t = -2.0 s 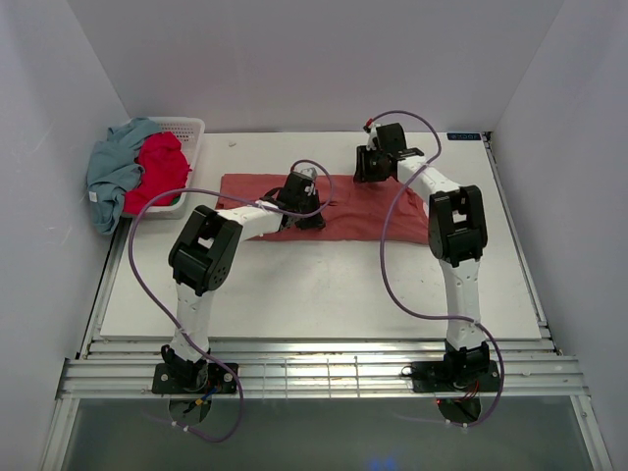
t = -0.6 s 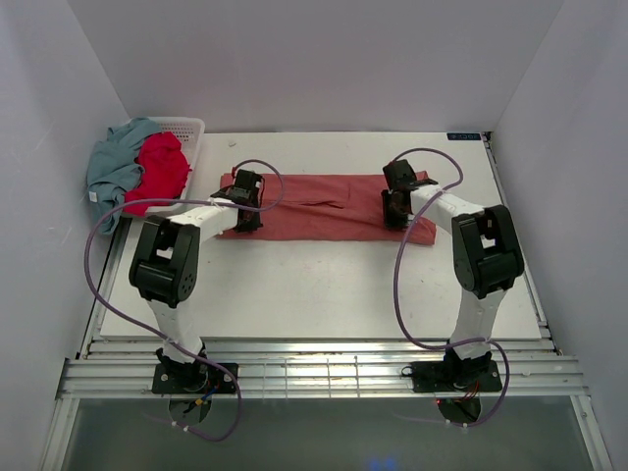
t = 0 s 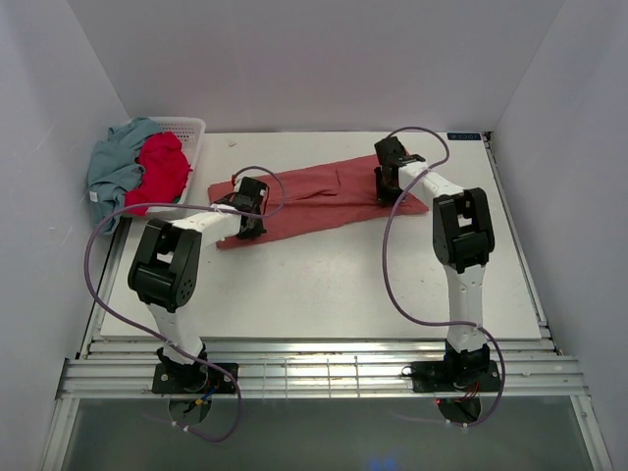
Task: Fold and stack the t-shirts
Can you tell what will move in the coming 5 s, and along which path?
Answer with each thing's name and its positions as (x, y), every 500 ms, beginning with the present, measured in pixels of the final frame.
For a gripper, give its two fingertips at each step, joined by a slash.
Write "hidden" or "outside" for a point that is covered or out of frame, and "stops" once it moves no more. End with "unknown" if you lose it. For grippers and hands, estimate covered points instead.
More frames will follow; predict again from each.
salmon pink t-shirt: (318, 200) (323, 205) (320, 229) (320, 230) (320, 230) (320, 230) (319, 230) (309, 227) (299, 224) stops
robot's left gripper: (255, 238)/(255, 238) (291, 265)/(291, 265) (331, 292)/(331, 292) (366, 243)/(366, 243) (331, 172)/(331, 172) (346, 173)/(346, 173) (338, 185)/(338, 185) (314, 180)/(314, 180) (298, 179)/(298, 179) (288, 177)/(305, 175) (261, 241)/(287, 239)
robot's right gripper: (384, 205)/(393, 204) (380, 184)/(389, 184) (373, 179)/(382, 179) (388, 170)/(397, 170) (373, 170)/(374, 170) (368, 219)/(368, 219) (369, 219)/(369, 219) (367, 220)/(367, 220) (368, 222)/(368, 222) (355, 233)/(364, 230) (341, 270)/(349, 267)

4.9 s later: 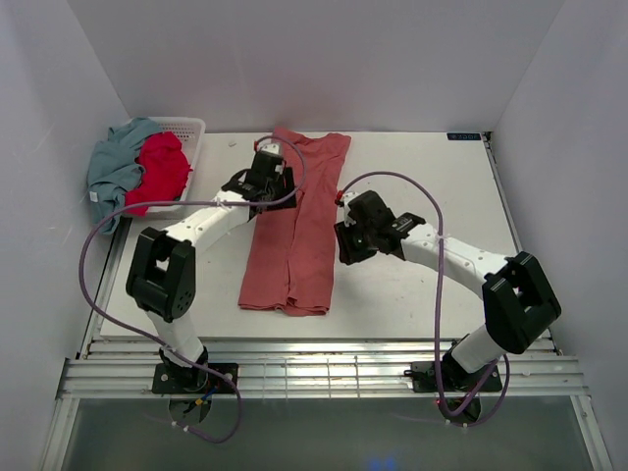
salmon pink t-shirt: (297, 224) (297, 224) (297, 224) (297, 224) (297, 224) (299, 225) (299, 225) (299, 220) (299, 211) (298, 198) (297, 191)
robot's left gripper: (270, 204)/(293, 202) (243, 265)/(271, 264) (232, 283)/(261, 281) (240, 292)/(268, 290) (242, 299)/(271, 297) (245, 302)/(271, 301) (275, 314)/(275, 314) (280, 308)/(280, 308) (283, 268)/(283, 268) (272, 243)/(272, 243) (277, 219)/(277, 219)
robot's right gripper: (341, 259)/(349, 255) (334, 290)/(345, 284) (329, 301)/(340, 295) (318, 304)/(329, 297) (315, 308)/(326, 302) (321, 312)/(332, 306) (332, 312)/(333, 312) (336, 300)/(336, 300) (334, 272)/(334, 272) (338, 240)/(338, 240) (332, 216)/(332, 216)

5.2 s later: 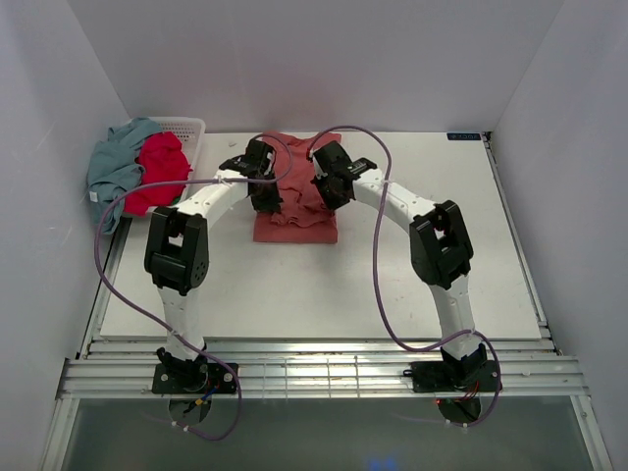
robot's left gripper: (278, 212)/(278, 212) (275, 200)/(275, 200) (271, 193)/(283, 190) (268, 151)/(268, 151) (311, 223)/(311, 223) (308, 221)/(308, 221) (306, 226)/(306, 226) (307, 227)/(307, 227) (313, 236)/(313, 236) (311, 216)/(311, 216) (296, 236)/(296, 236)
robot's right gripper: (331, 207)/(331, 207) (332, 195)/(332, 195) (332, 189)/(344, 184) (331, 177)/(338, 174) (305, 213)/(305, 213) (303, 216)/(303, 216) (300, 213)/(300, 213) (313, 174)/(313, 174) (311, 154)/(312, 154) (309, 206)/(309, 206) (308, 223)/(308, 223)

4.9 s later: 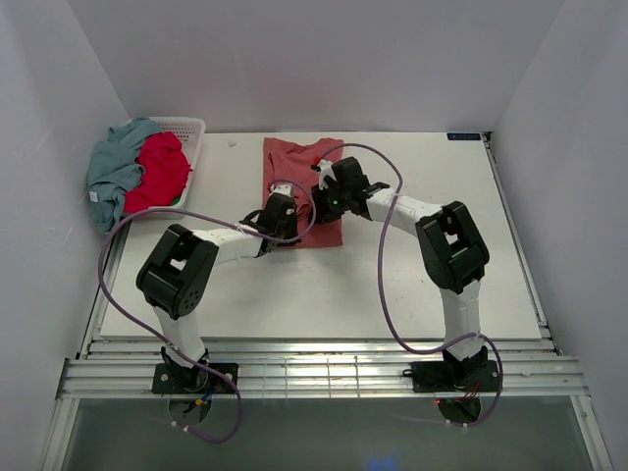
salmon pink t-shirt: (302, 194) (302, 194) (300, 203) (298, 212) stops
robot's left gripper: (296, 237)/(296, 237) (297, 237)/(297, 237) (293, 251)/(293, 251) (297, 260)/(297, 260) (291, 223)/(298, 223) (253, 254)/(283, 252) (251, 267)/(280, 264) (246, 269)/(275, 264) (245, 265)/(272, 258) (253, 262)/(273, 257) (267, 262)/(267, 262)
robot's right gripper: (308, 221)/(309, 221) (303, 224)/(304, 224) (294, 214)/(294, 214) (284, 195)/(284, 195) (294, 179)/(304, 175) (330, 254)/(349, 246) (338, 265)/(357, 258) (333, 266)/(351, 260) (330, 265)/(347, 259) (330, 263)/(344, 259) (334, 262)/(336, 261)

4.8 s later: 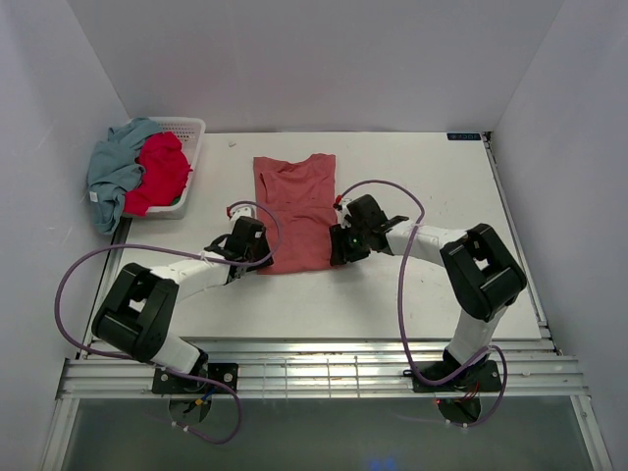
salmon pink t-shirt: (298, 216) (299, 216) (300, 211) (301, 204) (296, 188) (301, 202) (310, 227) (314, 226) (315, 212) (317, 196) (319, 184)
robot's left gripper: (257, 263)/(270, 260) (268, 261)/(268, 261) (271, 275)/(271, 275) (273, 223)/(273, 223) (272, 205)/(272, 205) (277, 227)/(277, 227) (281, 265)/(281, 265) (282, 252)/(282, 252) (286, 239)/(286, 239) (294, 205)/(294, 205) (292, 184)/(292, 184)
robot's right gripper: (331, 263)/(342, 259) (335, 262)/(335, 262) (343, 268)/(343, 268) (332, 227)/(332, 227) (328, 195)/(328, 195) (340, 215)/(340, 215) (355, 257)/(355, 257) (349, 241)/(349, 241) (347, 223)/(347, 223) (352, 189)/(352, 189) (345, 170)/(345, 170)

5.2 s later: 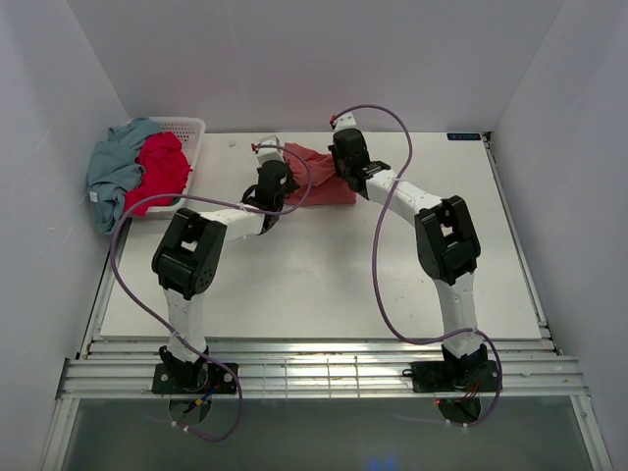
salmon pink t-shirt: (317, 178) (321, 162) (322, 159) (324, 157) (325, 158) (331, 168) (336, 205) (333, 216) (333, 221) stops
robot's left gripper: (290, 172)/(290, 172) (293, 159)/(293, 159) (286, 125)/(309, 116) (293, 143)/(309, 138) (309, 146)/(320, 143) (317, 168)/(323, 167) (318, 208)/(322, 207) (315, 219)/(320, 217) (314, 223)/(319, 221) stops
robot's right gripper: (346, 162)/(346, 162) (351, 155)/(351, 155) (354, 142)/(379, 140) (357, 137)/(358, 137) (325, 144)/(325, 144) (334, 166)/(334, 166) (346, 180)/(360, 178) (347, 223)/(371, 222) (355, 216)/(379, 217) (352, 229)/(374, 233) (347, 224)/(367, 230)

